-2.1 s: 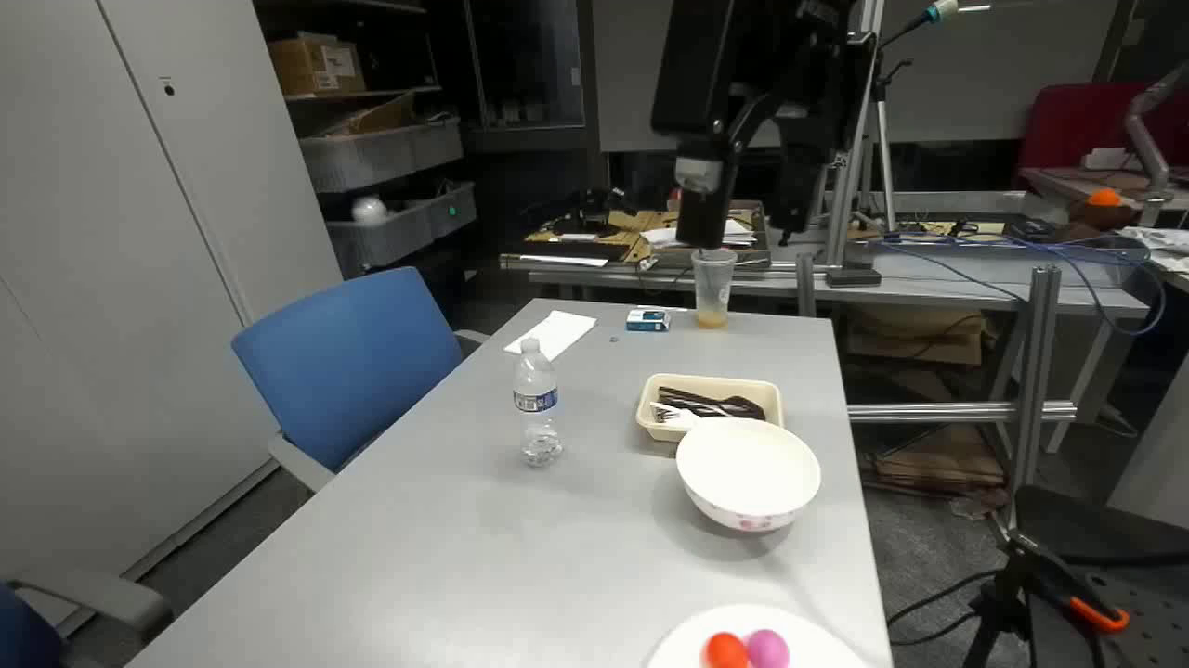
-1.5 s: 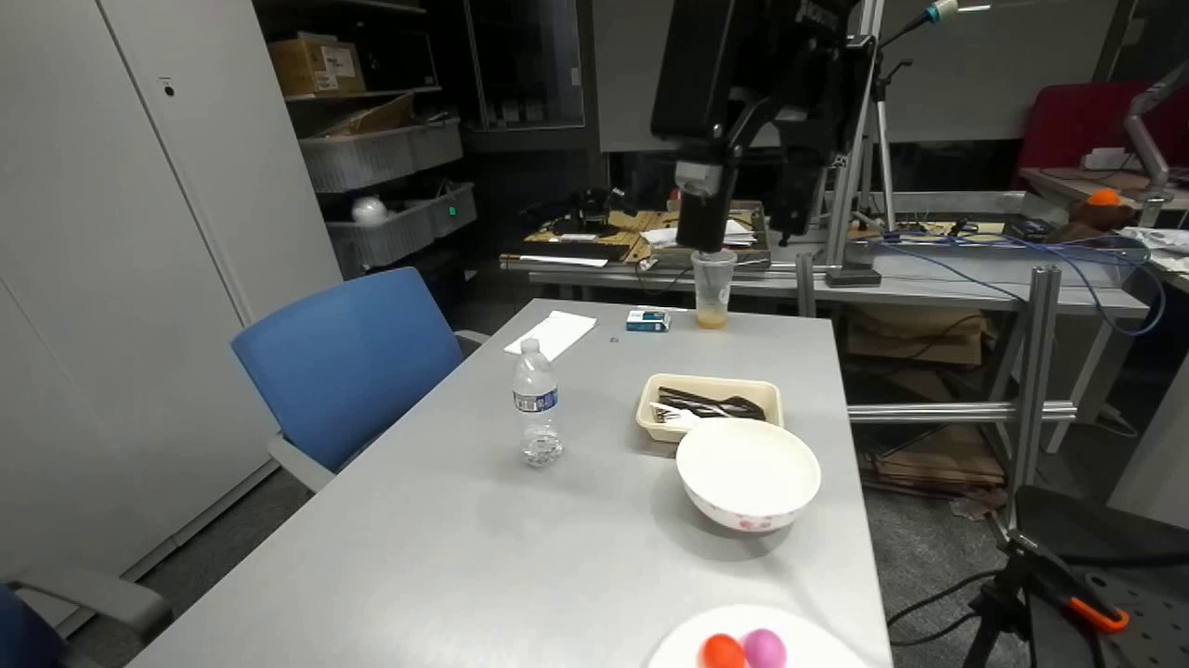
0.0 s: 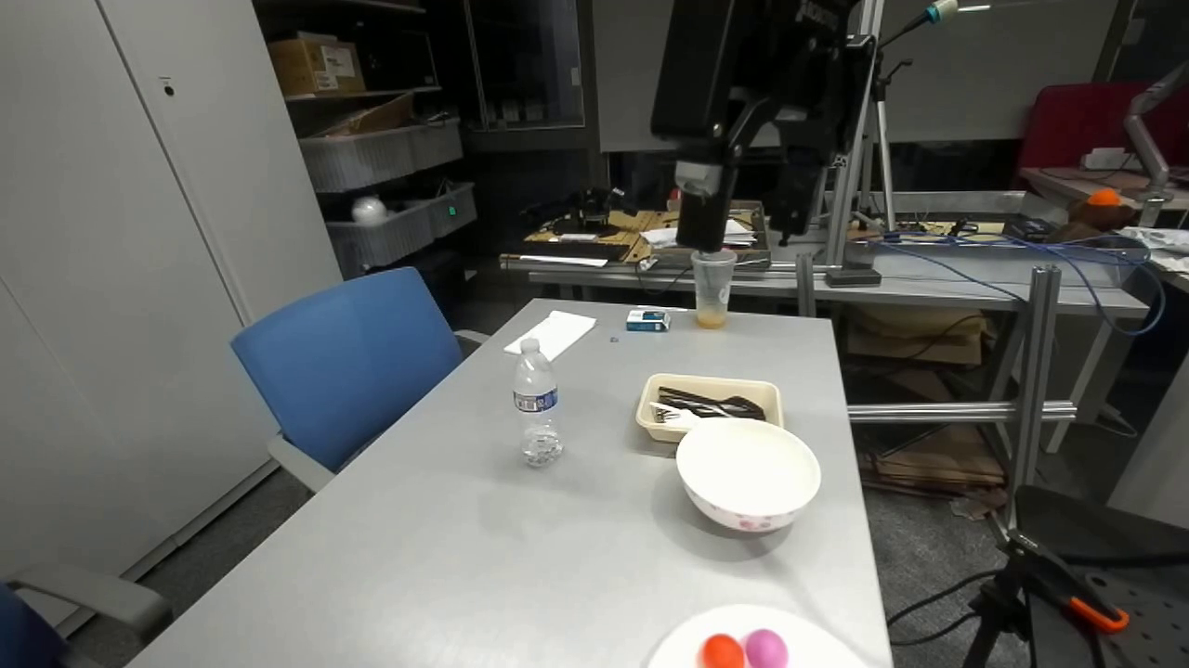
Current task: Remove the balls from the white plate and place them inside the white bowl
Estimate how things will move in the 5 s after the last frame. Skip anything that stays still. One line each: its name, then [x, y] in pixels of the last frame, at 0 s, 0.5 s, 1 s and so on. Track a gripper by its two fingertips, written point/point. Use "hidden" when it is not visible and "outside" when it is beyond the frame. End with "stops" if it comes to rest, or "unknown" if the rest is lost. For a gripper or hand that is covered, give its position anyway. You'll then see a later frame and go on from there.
gripper: [784, 228]/[702, 244] [784, 228]/[702, 244] [784, 228]/[702, 244] [784, 230]/[703, 246] [788, 226]/[707, 248] [789, 228]/[706, 250] [787, 269]/[708, 301] [783, 394]/[715, 442] [819, 459]/[757, 511] [859, 517]/[801, 575] [869, 525]/[813, 586]

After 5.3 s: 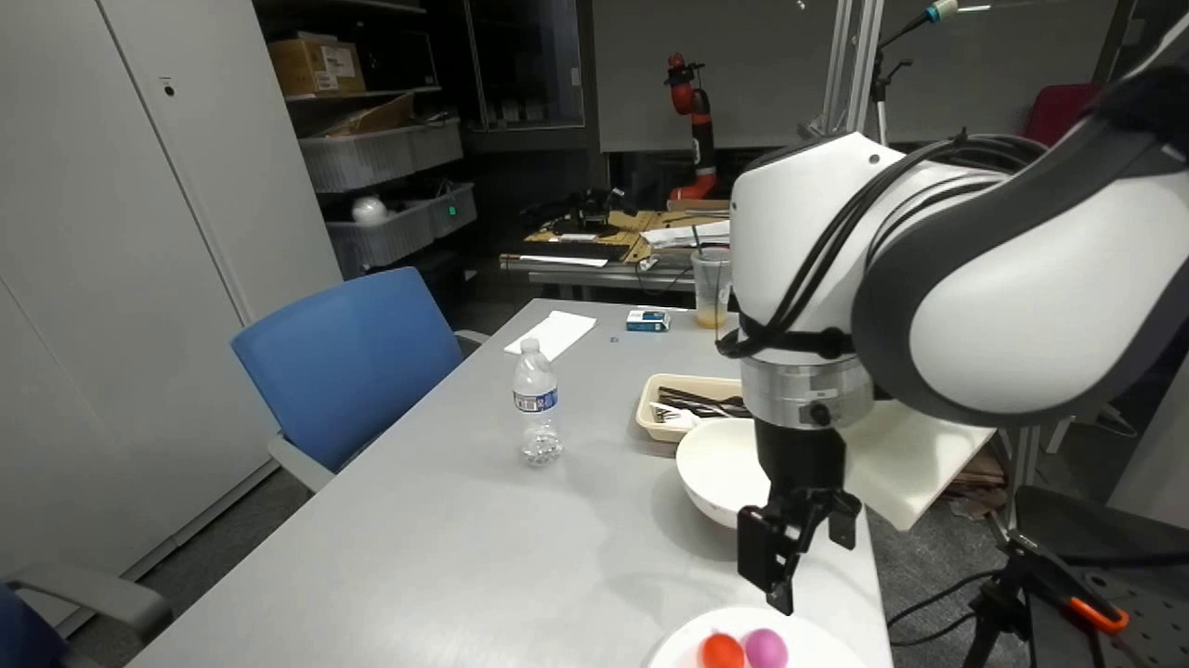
orange ball: [723, 653] [723, 653] [723, 653] [723, 653] [723, 653] [723, 653] hidden [697, 661] [706, 662] [697, 662] [689, 665]
pink ball: [765, 649] [765, 649] [765, 649] [765, 649] [765, 649] [764, 649] [756, 645] [741, 637] [731, 630] [727, 629] [713, 635]
gripper: [841, 542]/[785, 602] [813, 580]/[758, 637] [806, 603]/[751, 657] [799, 612]/[745, 666] [773, 616]/outside [771, 624]/outside [774, 642]/outside [764, 661]/outside outside [757, 661]/outside [777, 643]/outside

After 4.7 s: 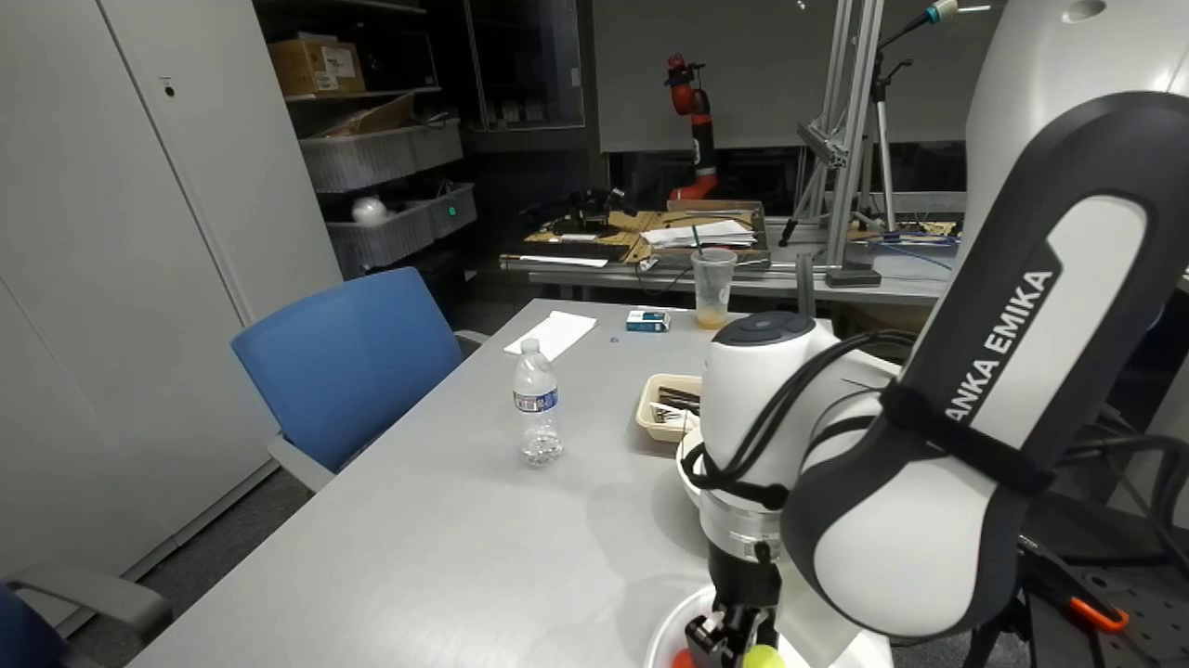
yellow ball: [764, 661] [756, 666] hidden [772, 662] [791, 651] [811, 605] [806, 564] [792, 528] [751, 445] [741, 444] [743, 456]
orange ball: [689, 662] [693, 665] [709, 660] [715, 660] [717, 661] [706, 655] [693, 651] stops
pink ball: [726, 629] [712, 634] [737, 621] [743, 631] [757, 646] [775, 666] hidden [758, 660] stops
gripper: [765, 652]/outside [787, 643]/outside [791, 649]/outside [775, 666]/outside outside [812, 579]/[790, 605] [813, 570]/[790, 595] [796, 528]/[773, 550] [756, 446]/[733, 458] [748, 448]/[725, 456] [759, 451]/[715, 466]

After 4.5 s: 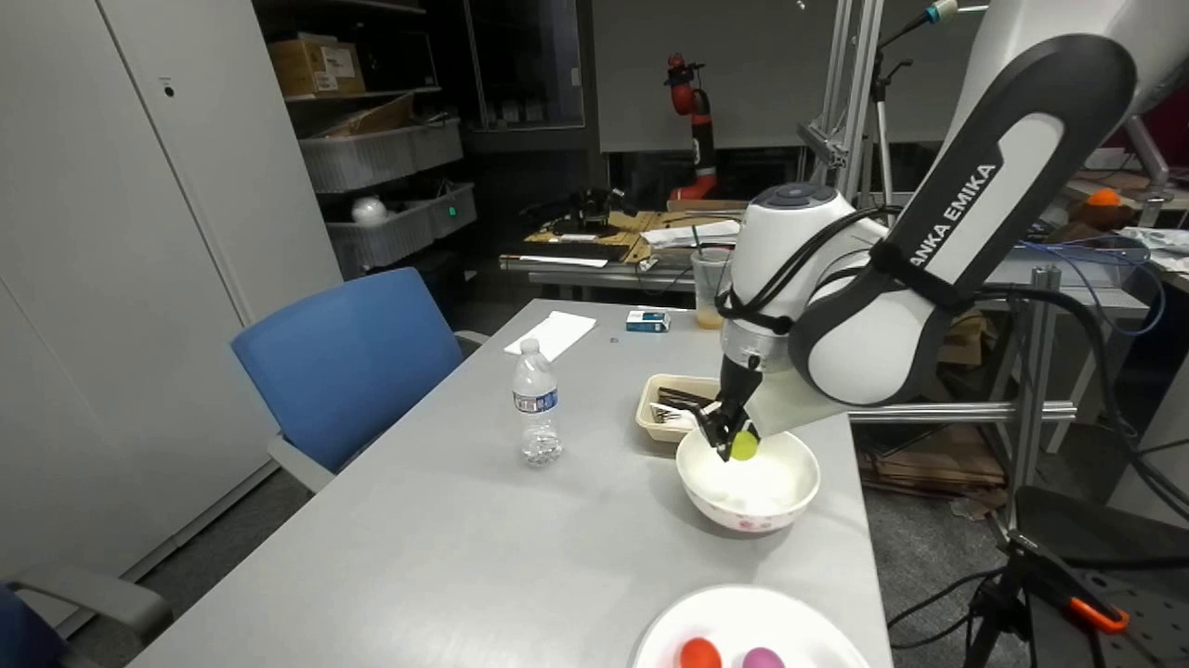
yellow ball: [741, 443] [743, 456] [744, 468] [745, 479] [745, 480] hidden hidden hidden hidden hidden hidden
orange ball: [699, 657] [697, 656] [695, 654] [693, 653] [693, 653] [693, 653] [693, 653] [693, 655] [698, 655] [701, 646] [706, 630]
gripper: [748, 448]/[725, 456] [758, 452]/[716, 466] [759, 435]/[701, 453] [747, 422]/[683, 443] [736, 483]/[673, 514] [747, 532]/[691, 574] [752, 566]/[700, 614] [736, 574]/[683, 626] [725, 603]/[674, 660] [720, 629]/outside [711, 634]/[688, 660]

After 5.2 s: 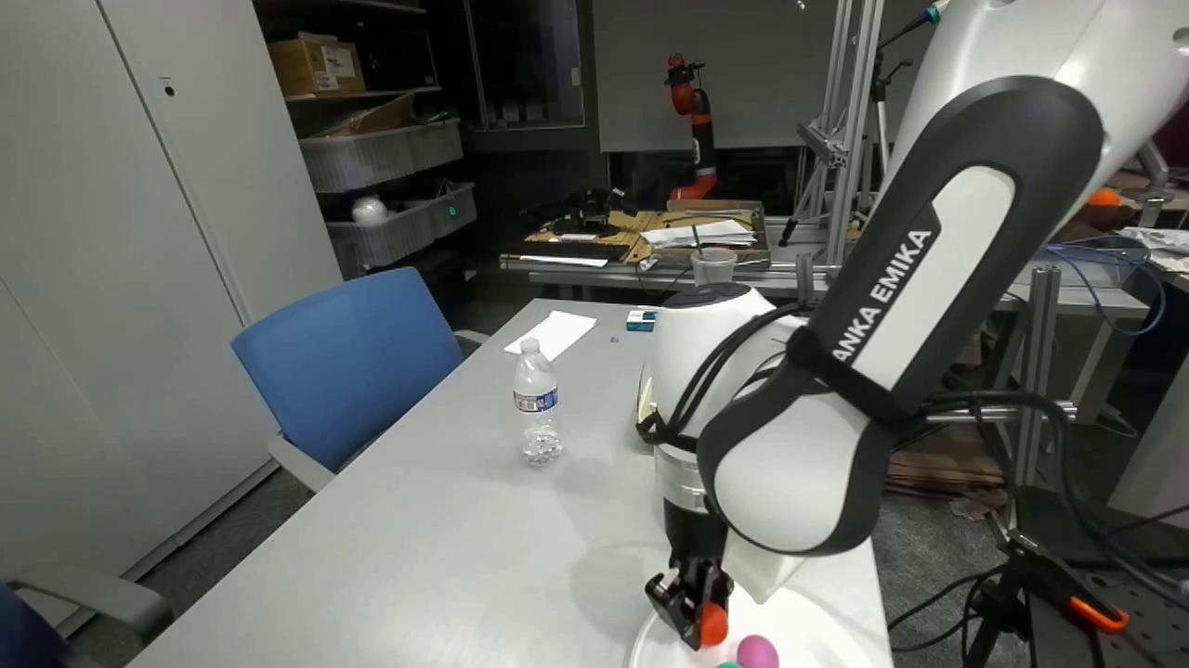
orange ball: [708, 623] [717, 547] [725, 470] [731, 471] [737, 484] [743, 496] stops
gripper: [717, 617]/[694, 641] [725, 535]/[701, 556] [730, 465]/[707, 482] [747, 435]/[724, 448] [768, 424]/[721, 447] [770, 420]/[715, 445] [775, 429]/[718, 457] [759, 484]/[711, 529] [755, 508]/[722, 566] [753, 513]/[725, 574] [745, 560]/[748, 639]

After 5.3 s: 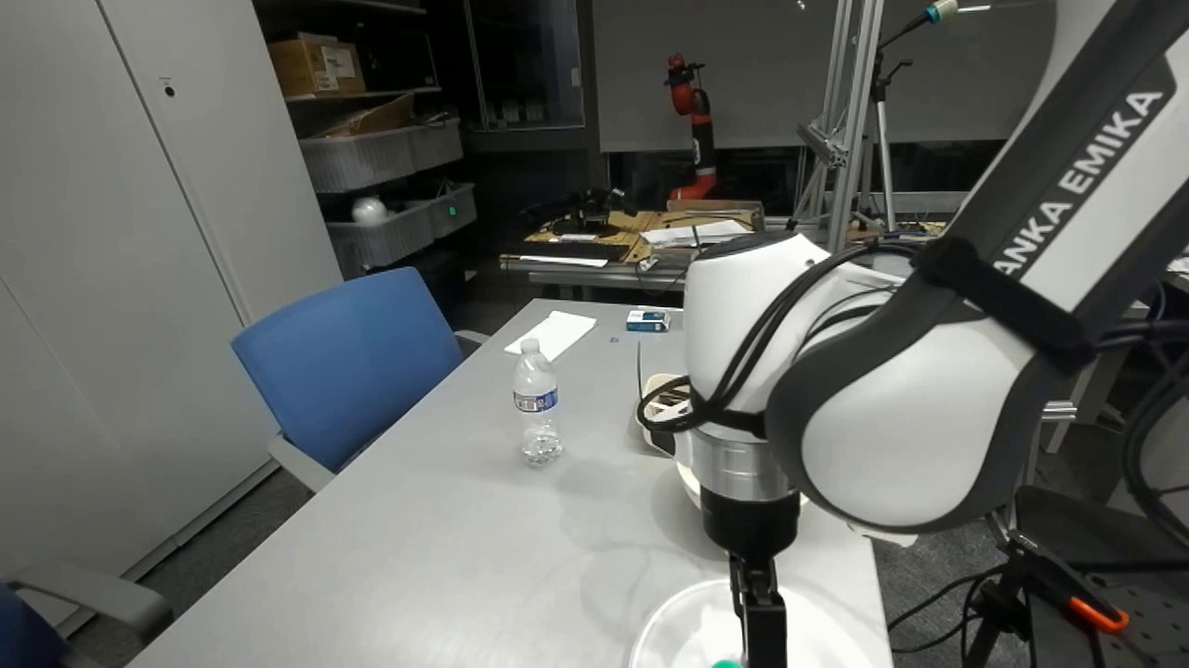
green ball: [726, 666] [726, 666] hidden hidden [713, 661] [713, 635] [723, 547] [732, 487] [737, 466] [741, 456] [743, 458]
gripper: [743, 591]/outside [719, 610]/outside [702, 619]/outside [703, 631]/outside [706, 649]/outside [704, 624]/[712, 664] [711, 527]/[715, 558] [726, 466]/[725, 491] [728, 466]/[727, 490] [741, 434]/[736, 454] [743, 452]/[736, 474]

